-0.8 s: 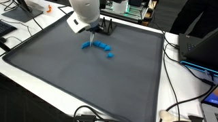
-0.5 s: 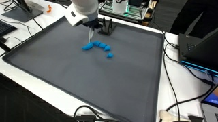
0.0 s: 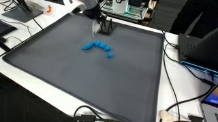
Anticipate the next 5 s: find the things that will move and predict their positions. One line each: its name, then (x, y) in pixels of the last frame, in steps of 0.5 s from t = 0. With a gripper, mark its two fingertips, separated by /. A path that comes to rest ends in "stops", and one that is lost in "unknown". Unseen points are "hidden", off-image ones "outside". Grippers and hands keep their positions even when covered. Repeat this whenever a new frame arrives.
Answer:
white dough scraper: (96, 27) (102, 20) (104, 18) (106, 17) (105, 16) (105, 19) (104, 21) (104, 23) (104, 24) stops
gripper: (98, 22)/(98, 23) (105, 17)/(105, 18) (108, 14)/(109, 14) (109, 14)/(110, 14) (108, 14)/(108, 15) (109, 18)/(109, 18) (108, 21)/(108, 21) (108, 22)/(108, 23) (107, 24)/(107, 24) (107, 25)/(107, 25) (106, 26)/(106, 26)

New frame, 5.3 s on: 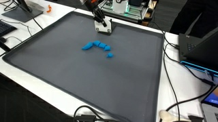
gripper: (106, 26)/(106, 26) (107, 26)/(106, 26) (107, 27)/(106, 27) (107, 27)/(106, 27) (107, 27)/(106, 27) (108, 27)/(107, 28) (107, 25)/(105, 29) (107, 23)/(104, 28) (105, 20)/(102, 25) (103, 13)/(101, 17) (99, 5)/(101, 9)

